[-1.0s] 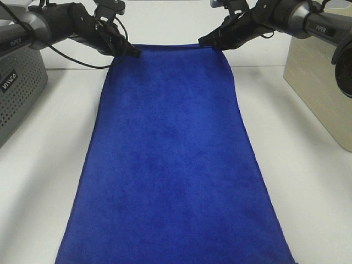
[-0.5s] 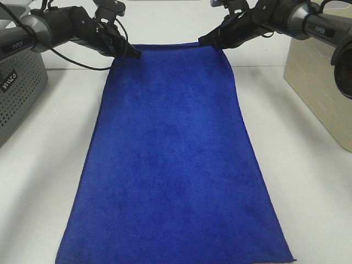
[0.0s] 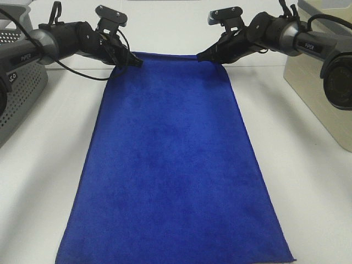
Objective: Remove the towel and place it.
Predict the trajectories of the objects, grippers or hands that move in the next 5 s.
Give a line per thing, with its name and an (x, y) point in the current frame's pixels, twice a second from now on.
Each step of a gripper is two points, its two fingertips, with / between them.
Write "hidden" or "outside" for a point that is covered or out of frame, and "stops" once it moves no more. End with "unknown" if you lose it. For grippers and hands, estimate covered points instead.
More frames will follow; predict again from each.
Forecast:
left gripper: (140, 65)/(142, 62) (141, 71)/(142, 68) (140, 70)/(140, 64) (136, 67)/(134, 54) (130, 49)/(132, 36) outside outside outside outside outside outside
right gripper: (199, 59)/(197, 56) (197, 67)/(196, 64) (200, 67)/(196, 63) (210, 67)/(200, 59) (213, 53)/(209, 40) outside outside outside outside outside outside

